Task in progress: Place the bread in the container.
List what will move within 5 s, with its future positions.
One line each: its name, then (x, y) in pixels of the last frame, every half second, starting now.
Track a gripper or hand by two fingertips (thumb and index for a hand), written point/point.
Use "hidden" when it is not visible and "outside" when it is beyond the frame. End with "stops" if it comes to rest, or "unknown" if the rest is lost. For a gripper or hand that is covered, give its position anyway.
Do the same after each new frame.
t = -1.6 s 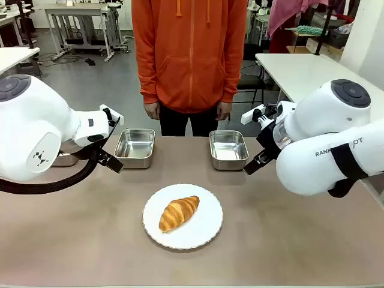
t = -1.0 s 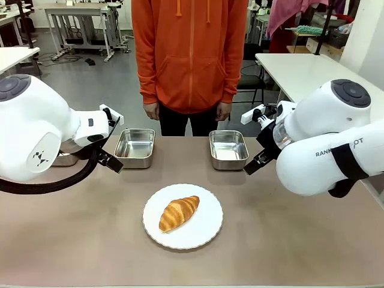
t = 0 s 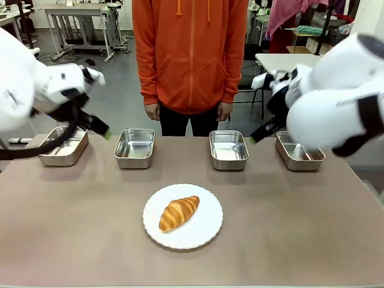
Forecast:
robot's left gripper: (109, 137)/(88, 127) (51, 118)/(45, 111) (46, 123)/(43, 114) (36, 118)/(32, 109) (4, 97)/outside (7, 92)/(1, 83) (17, 96)/(12, 86) stops
robot's right gripper: (274, 128)/(253, 140) (321, 102)/(307, 111) (325, 106)/(313, 114) (342, 94)/(329, 101) (364, 80)/(356, 85) (370, 79)/(363, 81) stops

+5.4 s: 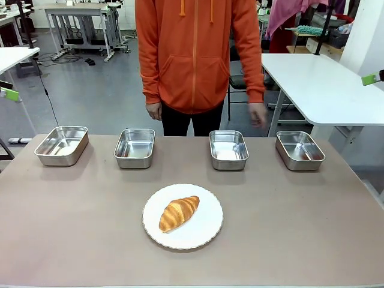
hand on the left: (161, 117)/(160, 120) (171, 116)/(169, 119) (175, 113)/(174, 117) (169, 112)/(169, 115) (158, 115)/(158, 119) (155, 117)/(155, 121) (156, 118)/(155, 121) stops
hand on the right: (253, 124)/(260, 128) (270, 126)/(281, 131) (276, 128)/(290, 131) (276, 127)/(290, 131) (275, 125)/(290, 131) stops
robot's right gripper: (371, 80)/(362, 82) (371, 80)/(363, 82) (371, 80)/(363, 82) (371, 80)/(363, 82) (342, 70)/(330, 71) (284, 107)/(260, 108) (253, 157)/(223, 155) (257, 150)/(227, 147) (231, 187)/(200, 175) (205, 207)/(178, 190) (204, 210)/(178, 193)

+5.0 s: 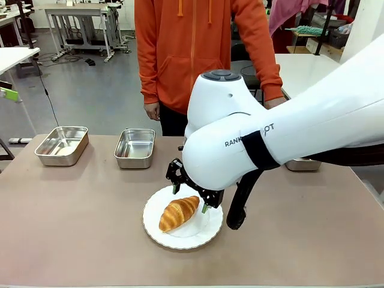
golden croissant: (179, 214) (179, 214) (179, 214) (178, 214) (178, 213) (178, 211) (186, 190) (224, 144) (270, 140) (277, 137) (306, 125)
robot's right gripper: (204, 210)/(178, 193) (195, 213)/(172, 193) (189, 222)/(167, 203) (185, 223)/(167, 207) (185, 222)/(171, 210) (185, 221)/(172, 210) (187, 198)/(174, 188) (240, 147)/(222, 141) (282, 145)/(265, 144) (280, 144)/(263, 143) (309, 128)/(294, 129)

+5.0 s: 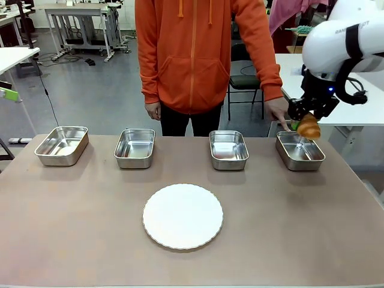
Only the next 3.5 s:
golden croissant: (306, 125) (308, 136) (304, 140) (297, 148) stops
hand on the right: (274, 121)/(290, 131) (274, 121)/(290, 131) (274, 121)/(288, 131) (273, 121)/(286, 130) (273, 121)/(286, 130) (274, 121)/(287, 130) (274, 121)/(283, 123) (237, 118)/(242, 121)
robot's right gripper: (309, 128)/(294, 129) (311, 138)/(298, 139) (311, 140)/(292, 142) (310, 137)/(290, 139) (311, 138)/(290, 140) (311, 138)/(290, 140) (307, 135)/(284, 135) (317, 154)/(289, 154)

